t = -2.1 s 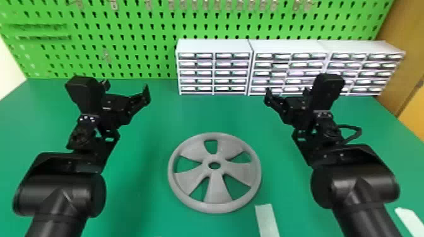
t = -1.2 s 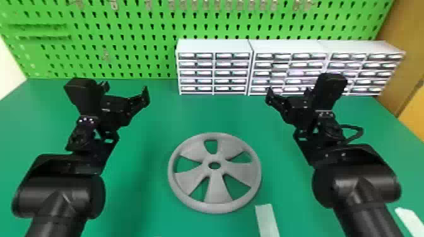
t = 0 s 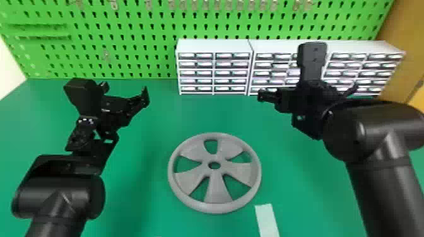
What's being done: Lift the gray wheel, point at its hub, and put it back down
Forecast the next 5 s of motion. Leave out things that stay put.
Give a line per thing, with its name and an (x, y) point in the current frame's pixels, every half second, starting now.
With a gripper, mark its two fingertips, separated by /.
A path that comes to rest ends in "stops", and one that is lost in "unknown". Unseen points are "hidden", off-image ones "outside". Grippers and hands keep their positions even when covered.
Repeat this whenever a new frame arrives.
robot's left gripper: (111, 83)/(147, 87) (112, 84)/(147, 88) (113, 86)/(148, 90) (113, 86)/(149, 90) (114, 86)/(149, 91) (115, 86)/(150, 91) (117, 87)/(151, 92) stops
robot's right gripper: (262, 90)/(297, 90) (256, 110)/(289, 107) (245, 128)/(277, 123) (245, 145)/(275, 141) (246, 153)/(275, 148) (247, 158)/(276, 153) (247, 160)/(275, 156) (248, 161)/(276, 156) (247, 159)/(275, 155) (247, 157)/(276, 152) (253, 158)/(269, 155)

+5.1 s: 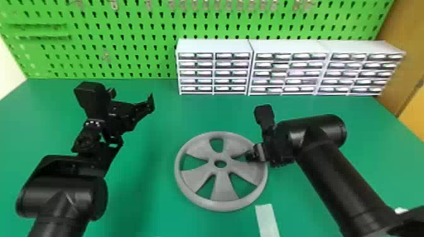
gray five-spoke wheel: (221, 169) (221, 164) (221, 161) (224, 146) (232, 116) (236, 78) (239, 41) (236, 37) (231, 42) (229, 48) (233, 47)
robot's left gripper: (118, 89)/(152, 94) (118, 89)/(152, 94) (118, 90)/(152, 95) (118, 91)/(152, 96) (119, 94)/(152, 98) (121, 97)/(154, 102) (124, 101)/(157, 106) (126, 102)/(158, 108) (128, 103)/(160, 109) (127, 104)/(160, 110) (130, 107)/(161, 114)
robot's right gripper: (254, 157)/(267, 155) (258, 154)/(261, 153) (257, 153)/(260, 152) (261, 135)/(264, 134) (273, 103)/(277, 103) (284, 57)/(288, 57) (294, 17)/(299, 17) (295, 9)/(300, 9) (285, 24)/(290, 24) (283, 31)/(288, 30) (287, 30)/(292, 30)

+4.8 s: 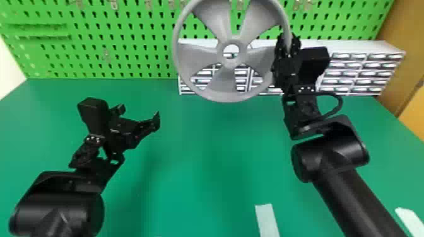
gray five-spoke wheel: (231, 48) (236, 46) (242, 45) (240, 45) (238, 46) (227, 49) (218, 53) (213, 56) (210, 58) (206, 60) (204, 60)
robot's left gripper: (128, 106)/(160, 112) (129, 103)/(160, 112) (132, 91)/(153, 97) (150, 88)/(150, 88) (156, 82)/(156, 82) (174, 68)/(175, 68) (190, 68)/(190, 68) (213, 61)/(213, 61) (215, 66)/(216, 66) (210, 64)/(210, 64) (210, 68)/(211, 68)
robot's right gripper: (285, 31)/(290, 31) (291, 29)/(295, 29) (297, 28)/(302, 27) (296, 27)/(301, 26) (292, 27)/(297, 27) (279, 30)/(284, 30) (269, 32)/(274, 32) (263, 35)/(268, 34) (261, 36)/(265, 35) (257, 40)/(262, 39) (256, 39)/(260, 38)

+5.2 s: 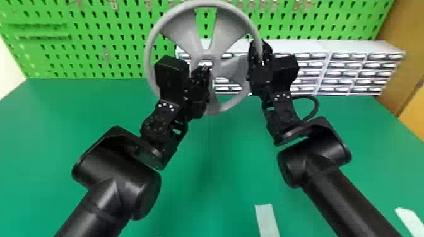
gray five-spoke wheel: (203, 60) (203, 60) (203, 60) (204, 60) (204, 60) (204, 60) (204, 60) (209, 58) (214, 56) (219, 55) (223, 57)
robot's left gripper: (210, 67)/(210, 68) (210, 66)/(211, 66) (211, 66)/(212, 66) (212, 66)/(213, 67) (213, 67)/(213, 67) (213, 68)/(213, 68) (213, 68)/(213, 68) (218, 69)/(218, 69) (201, 60)/(201, 60) (163, 56)/(164, 56) (122, 52)/(123, 52)
robot's right gripper: (255, 39)/(260, 38) (255, 39)/(259, 39) (255, 40)/(260, 39) (255, 40)/(260, 39) (255, 40)/(260, 39) (255, 40)/(260, 39) (255, 39)/(260, 38) (257, 39)/(262, 38) (261, 37)/(266, 37) (272, 35)/(277, 34) (276, 37)/(280, 37)

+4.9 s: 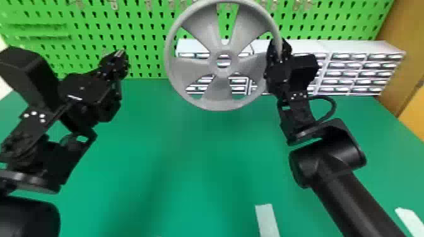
gray five-spoke wheel: (223, 56) (223, 58) (221, 58) (215, 67) (209, 96) (209, 131) (213, 156) (216, 165) (217, 167) stops
robot's left gripper: (128, 52)/(129, 52) (89, 57)/(89, 57) (69, 67)/(69, 67) (72, 70)/(73, 70) (75, 72)/(75, 72) (81, 74)/(81, 75) (86, 76)/(86, 76) (89, 77)/(90, 77) (90, 77)/(91, 77) stops
robot's right gripper: (275, 37)/(280, 36) (275, 38)/(280, 38) (273, 38)/(278, 37) (263, 48)/(268, 47) (251, 78)/(255, 78) (243, 119)/(246, 118) (246, 141)/(249, 140) (248, 148)/(251, 147) (249, 150)/(251, 149) (248, 150)/(253, 148) (245, 146)/(262, 141)

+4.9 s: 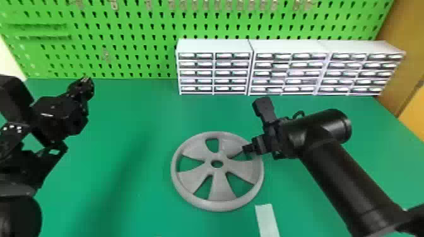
robot's left gripper: (93, 78)/(94, 78) (96, 80)/(97, 80) (98, 80)/(99, 80) (112, 76)/(113, 76) (123, 63)/(141, 65) (129, 69)/(164, 73) (136, 75)/(173, 80) (134, 80)/(170, 86) (128, 79)/(165, 84) (124, 41)/(162, 46) outside
robot's right gripper: (245, 149)/(261, 143) (247, 127)/(264, 125) (252, 95)/(270, 95) (273, 70)/(296, 70) (280, 69)/(306, 69) (278, 85)/(305, 87) (278, 87)/(309, 89) (273, 86)/(308, 86) (279, 83)/(314, 84) (286, 41)/(325, 42) outside

